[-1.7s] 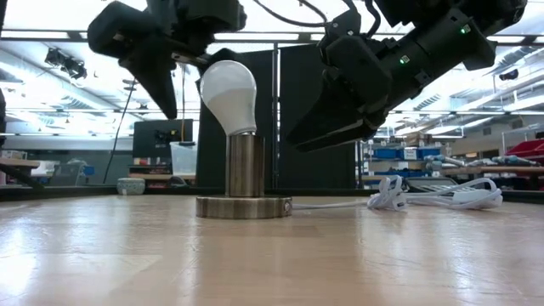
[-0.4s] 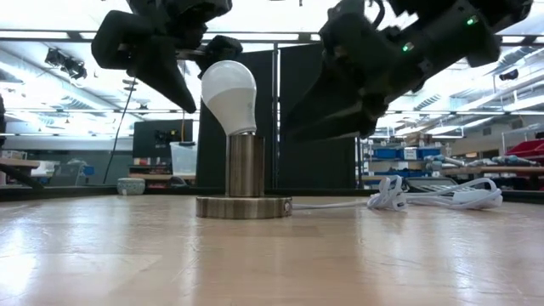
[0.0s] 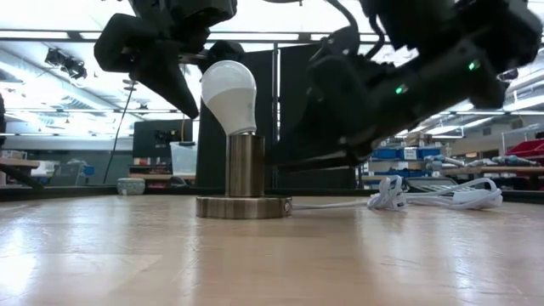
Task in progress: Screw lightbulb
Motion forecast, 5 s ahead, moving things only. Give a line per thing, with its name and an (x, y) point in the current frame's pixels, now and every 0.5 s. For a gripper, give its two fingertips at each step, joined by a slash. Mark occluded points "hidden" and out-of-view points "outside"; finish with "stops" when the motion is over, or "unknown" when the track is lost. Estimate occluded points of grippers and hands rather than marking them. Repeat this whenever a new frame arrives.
white lightbulb: (231, 100) (231, 100) (230, 104) (230, 110) (230, 113) (230, 111) (229, 113) (229, 112) (229, 113) (229, 111) (231, 105)
robot's left gripper: (236, 120)/(202, 127) (236, 120)/(203, 126) (236, 120)/(202, 125) (238, 119)/(211, 129) (240, 118)/(216, 128) (247, 125)/(220, 136) (250, 108)/(220, 114) (255, 119)/(223, 128) (255, 124)/(221, 133) (256, 132)/(220, 143) (256, 135)/(227, 145)
robot's right gripper: (262, 160)/(277, 166) (241, 163)/(258, 170) (232, 156)/(250, 163) (231, 159)/(248, 164) (229, 157)/(244, 162) stops

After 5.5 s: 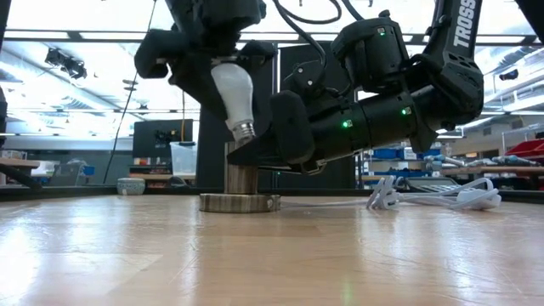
white lightbulb: (233, 99) (234, 87) (240, 88) (240, 105) (241, 109) (238, 110) stops
robot's left gripper: (258, 120)/(229, 128) (253, 112)/(226, 112) (255, 116)/(231, 114) (255, 136)/(231, 135) (260, 138)/(231, 139) (260, 146)/(227, 150) (260, 146)/(228, 150) (258, 147)/(230, 150) (253, 149)/(233, 149) (251, 149)/(236, 147) (257, 143)/(237, 142)

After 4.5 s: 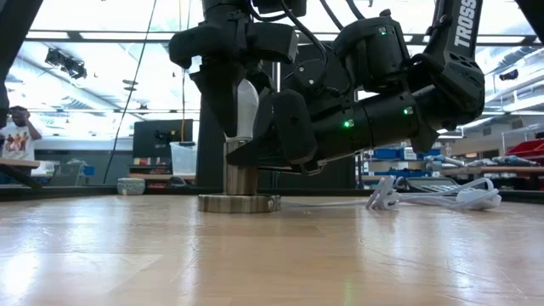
robot's left gripper: (251, 149)/(236, 147) (257, 143)/(237, 142) (256, 129)/(234, 127) (248, 129)/(224, 129) (256, 102)/(237, 99) (238, 87)/(218, 79) (219, 110)/(204, 96) (207, 127)/(190, 112) (217, 126)/(186, 125) (251, 117)/(208, 129) (266, 118)/(224, 134)

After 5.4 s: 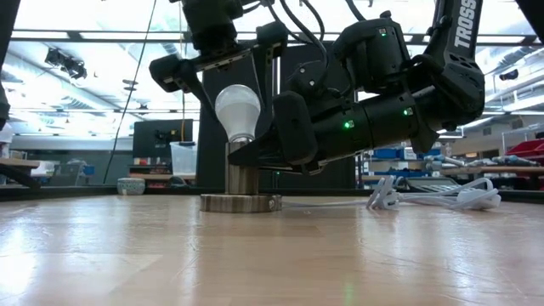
robot's left gripper: (266, 113)/(221, 130) (267, 120)/(223, 136) (271, 122)/(226, 138) (268, 140)/(222, 152) (265, 139)/(227, 149) (265, 141)/(227, 151) (264, 138)/(227, 150) (264, 133)/(227, 145) (268, 142)/(232, 153) (271, 141)/(232, 155) (275, 131)/(228, 152)

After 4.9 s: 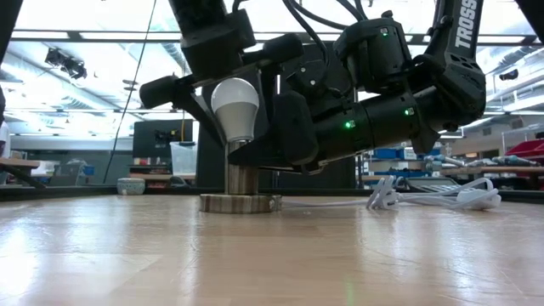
robot's left gripper: (274, 135)/(228, 154) (270, 116)/(222, 138) (258, 104)/(213, 124) (235, 107)/(199, 121) (225, 106)/(198, 101) (237, 115)/(209, 109) (243, 128)/(204, 129) (243, 127)/(206, 128) (235, 129)/(206, 126) (227, 130)/(215, 118) (233, 128)/(224, 114)

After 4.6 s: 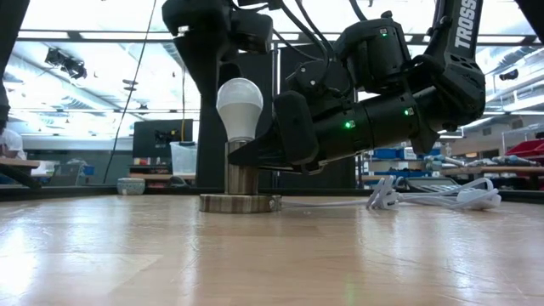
white lightbulb: (241, 112) (240, 112) (240, 112) (239, 112) (239, 112) (236, 113) (230, 114) (229, 114) (233, 113) (238, 110) (240, 110)
robot's left gripper: (225, 130)/(215, 116) (235, 129)/(224, 117) (241, 127)/(220, 123) (249, 133)/(231, 122) (250, 147)/(233, 138) (244, 147)/(237, 135) (245, 147)/(241, 137) (247, 146)/(237, 138) (267, 136)/(231, 140) (271, 140)/(229, 147) (280, 138)/(238, 150)

